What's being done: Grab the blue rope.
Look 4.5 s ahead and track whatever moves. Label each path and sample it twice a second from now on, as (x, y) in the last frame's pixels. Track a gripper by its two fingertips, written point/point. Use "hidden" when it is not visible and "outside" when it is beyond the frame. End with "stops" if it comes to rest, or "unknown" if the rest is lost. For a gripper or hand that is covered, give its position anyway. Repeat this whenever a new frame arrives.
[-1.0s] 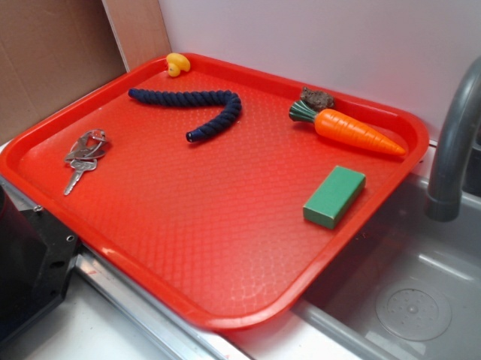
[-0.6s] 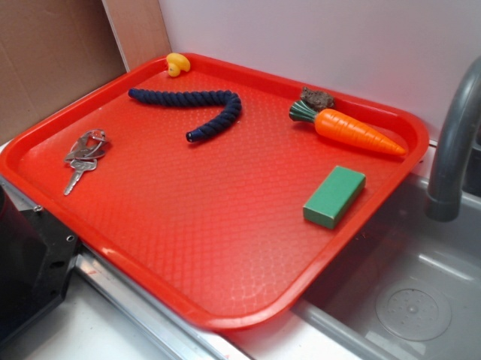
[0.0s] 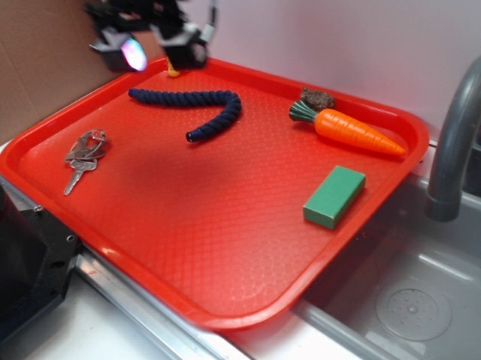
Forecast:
dark blue rope: (200, 105) (200, 105) (200, 105) (200, 105) (200, 105) (200, 105) (200, 106) (195, 109) (171, 118) (131, 84)
robot's right gripper: (135, 72)/(186, 69) (189, 113)/(237, 113) (171, 155)/(218, 159) (152, 165)/(200, 177) (152, 164)/(200, 176) (159, 155)/(206, 165) (191, 135)/(236, 143) (219, 129)/(253, 134) (182, 127)/(201, 129) (129, 55)/(150, 57)

